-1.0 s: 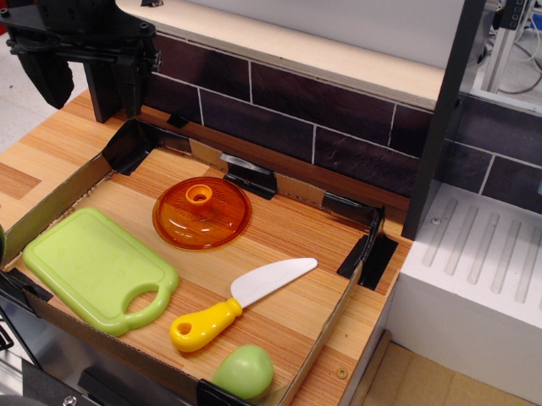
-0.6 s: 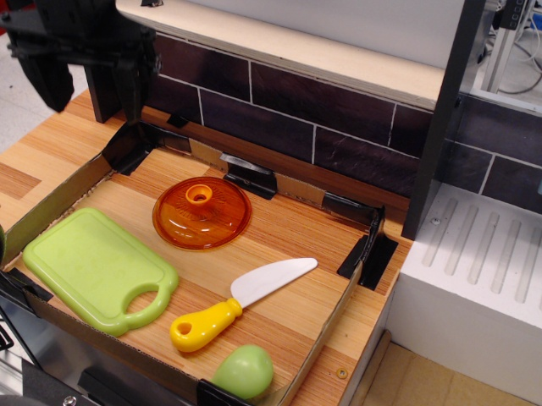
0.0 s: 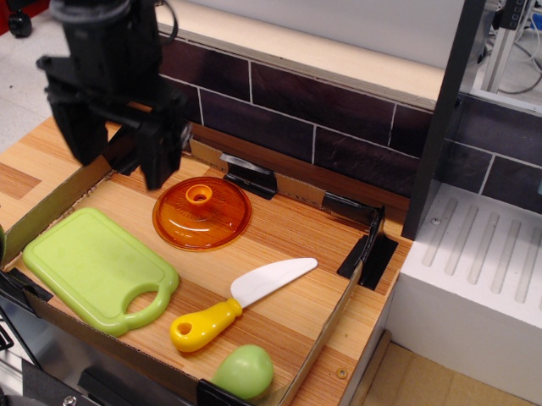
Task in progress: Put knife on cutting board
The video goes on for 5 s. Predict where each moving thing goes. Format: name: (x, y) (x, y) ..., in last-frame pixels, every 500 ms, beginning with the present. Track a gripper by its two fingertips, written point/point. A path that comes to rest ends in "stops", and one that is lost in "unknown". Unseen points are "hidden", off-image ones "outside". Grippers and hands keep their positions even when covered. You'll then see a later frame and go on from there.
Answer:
toy knife with yellow handle: (240, 302) (240, 302) (240, 302) (240, 302) (240, 302) (239, 299) (237, 298) (235, 269) (234, 228) (194, 185) (162, 195)
black robot gripper: (86, 164)/(155, 189) (98, 208)/(156, 244) (118, 239)/(172, 275) (138, 259)/(192, 297) (149, 288)/(202, 331) (154, 300)/(205, 344) (168, 304)/(217, 348) (180, 294)/(221, 322) (188, 267)/(224, 284) (153, 235)/(197, 243) (131, 247)/(178, 249)

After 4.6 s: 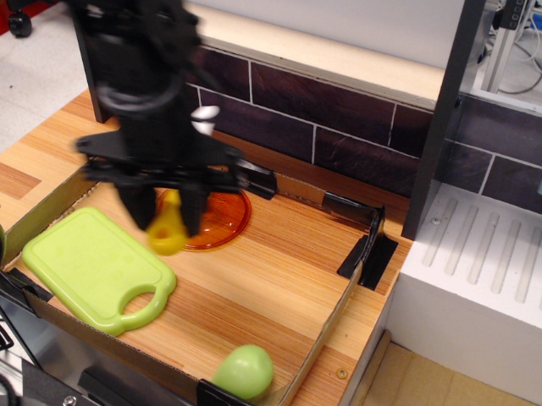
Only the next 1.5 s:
toy knife with yellow handle: (185, 177) (156, 199) (126, 222) (102, 240)
black robot gripper: (146, 228)/(192, 235) (127, 252)/(174, 252) (108, 275)/(157, 269) (93, 293)/(142, 282)

